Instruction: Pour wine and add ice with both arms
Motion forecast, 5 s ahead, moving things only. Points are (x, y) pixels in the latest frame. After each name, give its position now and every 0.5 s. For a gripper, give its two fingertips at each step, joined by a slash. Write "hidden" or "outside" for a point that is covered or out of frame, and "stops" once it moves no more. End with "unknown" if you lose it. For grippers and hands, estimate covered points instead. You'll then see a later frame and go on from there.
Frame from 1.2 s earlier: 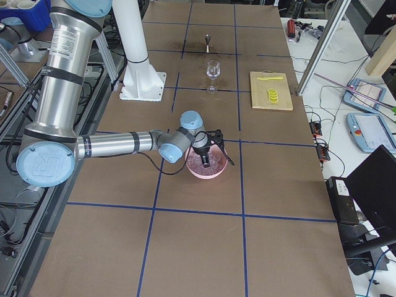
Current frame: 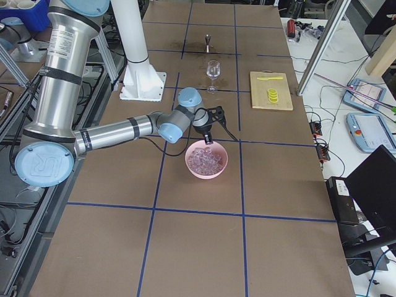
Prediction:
clear ice cube: (209, 143) (214, 117) (218, 92) (219, 76) (217, 69) (216, 63) (214, 62) (214, 67) (213, 72) stops
robot's right gripper: (210, 135)/(212, 140) (219, 110)/(220, 114) (220, 78)/(221, 82) (214, 65)/(214, 69) (216, 57)/(216, 60) (217, 56)/(217, 59) (214, 59)/(214, 62) (214, 59)/(214, 64) (218, 57)/(218, 67) (228, 73)/(231, 83) (233, 106)/(241, 117)

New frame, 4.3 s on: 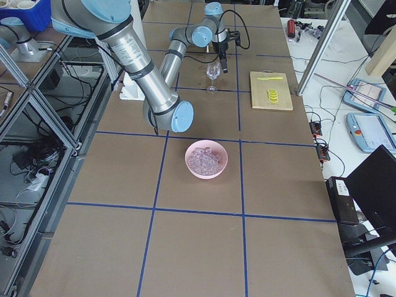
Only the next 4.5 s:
robot's right gripper: (223, 63)/(225, 73) (232, 88)/(237, 98) (230, 128)/(239, 141) (209, 171)/(214, 189) (195, 190)/(197, 210) stops

